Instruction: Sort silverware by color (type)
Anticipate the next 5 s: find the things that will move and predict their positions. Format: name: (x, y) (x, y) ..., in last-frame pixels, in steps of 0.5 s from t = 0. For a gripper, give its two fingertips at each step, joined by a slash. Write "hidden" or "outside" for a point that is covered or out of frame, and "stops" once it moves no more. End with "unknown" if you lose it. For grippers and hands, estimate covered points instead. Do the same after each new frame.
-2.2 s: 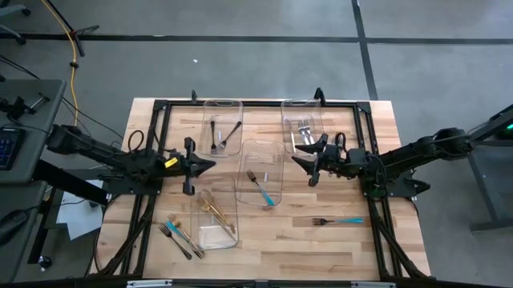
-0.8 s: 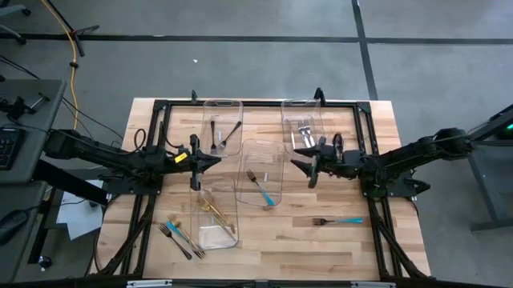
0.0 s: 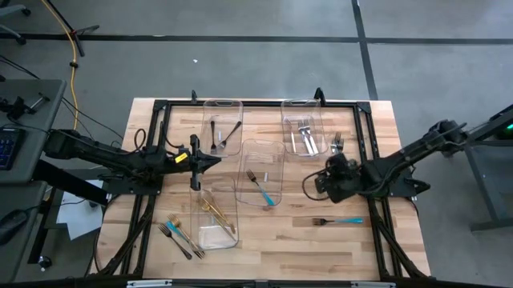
robot's right gripper: (317, 173)/(325, 169) (330, 170)/(338, 170) (327, 167)/(335, 167) (326, 168)/(334, 168) (330, 168)/(331, 168) (330, 168)/(332, 168) (332, 172)/(332, 172) (328, 173)/(328, 173) (326, 174)/(333, 173) (325, 174)/(334, 173) (336, 172)/(338, 172)

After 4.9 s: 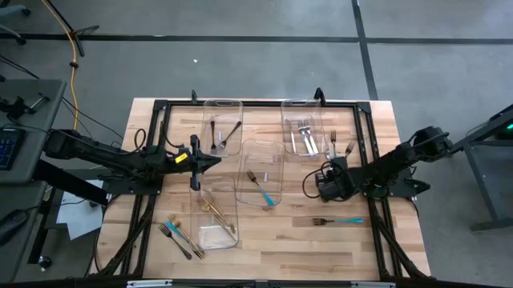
silver fork: (333, 173) hidden hidden hidden (333, 182) stops
robot's right gripper: (333, 173)/(335, 173) (339, 175)/(339, 175) (339, 187)/(339, 187) (338, 181)/(338, 181) (337, 182)/(342, 181) (335, 183)/(341, 183) (333, 181)/(339, 181) (333, 180)/(339, 180) (334, 181)/(340, 181) stops

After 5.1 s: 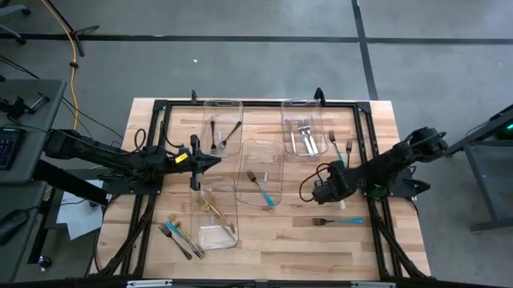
silver fork: (333, 186) (323, 187) (302, 184) (296, 166) (297, 160) (302, 136) (303, 136) (305, 136) (303, 137) (298, 139) (298, 139)
robot's right gripper: (337, 182)/(337, 182) (322, 183)/(322, 183) (289, 174)/(289, 174) (284, 162)/(284, 162) (284, 162)/(284, 162) (294, 122)/(294, 122) (303, 118)/(303, 118) (302, 128)/(302, 128) (300, 130)/(302, 129) (293, 130)/(300, 124) (288, 151)/(291, 143)

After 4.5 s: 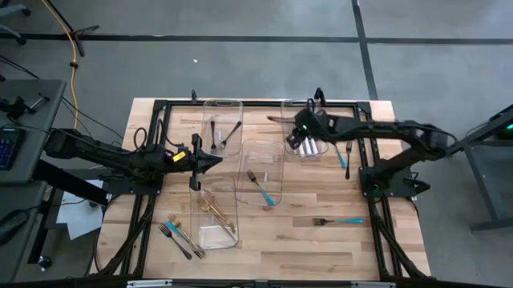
robot's right gripper: (293, 130)/(300, 124) (288, 151)/(291, 143) (289, 161)/(290, 151) (289, 161)/(290, 151) (296, 207)/(295, 197) (331, 235)/(331, 224) (331, 226)/(331, 216) (334, 224)/(334, 217) (333, 221)/(333, 221) (335, 216)/(335, 215) (309, 199)/(309, 198)

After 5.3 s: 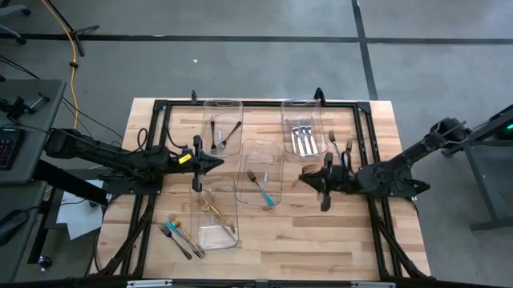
teal-handled fork: (301, 177) (297, 167) (292, 158) (270, 162) (263, 170) (263, 175) (266, 176) stops
robot's right gripper: (299, 177)/(299, 177) (293, 159)/(293, 158) (292, 158)/(292, 158) (267, 160)/(267, 159) (258, 172)/(258, 171) (257, 172)/(259, 170) (263, 172)/(265, 166) (296, 171)/(300, 165) (292, 174)/(294, 166) (289, 164)/(290, 156) (292, 146)/(296, 140)

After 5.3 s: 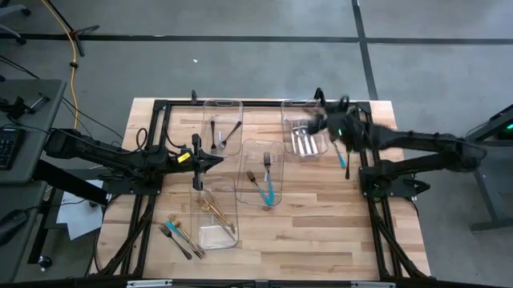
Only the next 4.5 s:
teal-handled fork: (337, 150) (337, 150) (337, 150) (337, 150) (337, 150) (339, 149) (342, 148) (342, 148) (343, 139) (345, 136)
robot's right gripper: (314, 110)/(321, 108) (343, 126)/(349, 127) (339, 142)/(345, 143) (336, 146)/(342, 147) (337, 145)/(343, 146) (337, 151)/(343, 152) (339, 151)/(345, 152) (344, 151)/(345, 151) (342, 141)/(343, 141) (338, 124)/(338, 124)

